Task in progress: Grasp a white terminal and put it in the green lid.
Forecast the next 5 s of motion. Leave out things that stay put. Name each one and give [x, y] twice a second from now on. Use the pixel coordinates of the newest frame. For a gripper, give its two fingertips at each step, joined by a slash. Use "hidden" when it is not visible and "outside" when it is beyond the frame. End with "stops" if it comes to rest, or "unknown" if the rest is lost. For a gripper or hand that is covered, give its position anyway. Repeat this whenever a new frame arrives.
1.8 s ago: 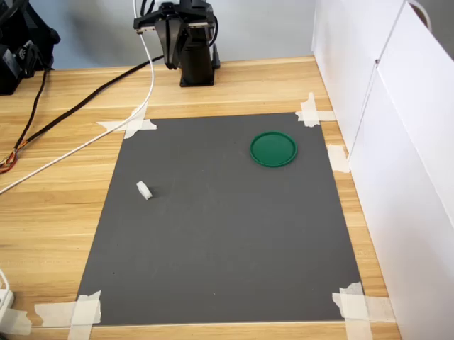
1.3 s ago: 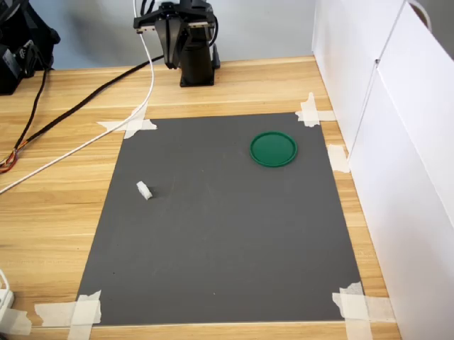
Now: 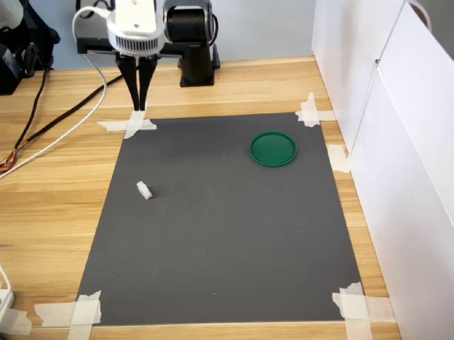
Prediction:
gripper: [139, 108]/[139, 108] [109, 124]/[109, 124] [112, 126]/[112, 126] [127, 131]/[101, 141] [143, 127]/[100, 147] [152, 142]/[114, 167] [148, 154]/[113, 179] [150, 165]/[115, 189] [157, 170]/[124, 195] [158, 178]/[126, 203] [149, 186]/[137, 196]

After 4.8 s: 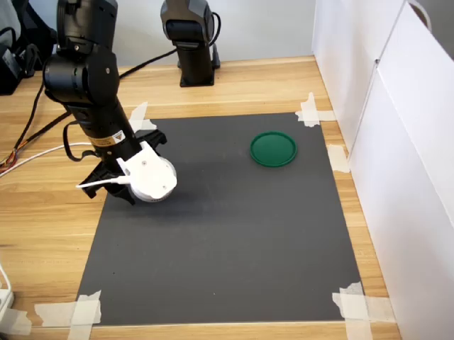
white terminal: hidden hidden hidden [283, 119] [284, 124] [277, 131] [274, 136] [266, 142] stops
gripper: [155, 181]/[131, 200] [147, 186]/[142, 190] [175, 156]/[170, 160] [267, 119]/[265, 124] [285, 119]/[284, 123] [276, 129]/[274, 133] [273, 134]/[271, 138] [270, 126]/[260, 146] [225, 119]/[223, 120] [171, 17]/[171, 17] [173, 22]/[173, 22]

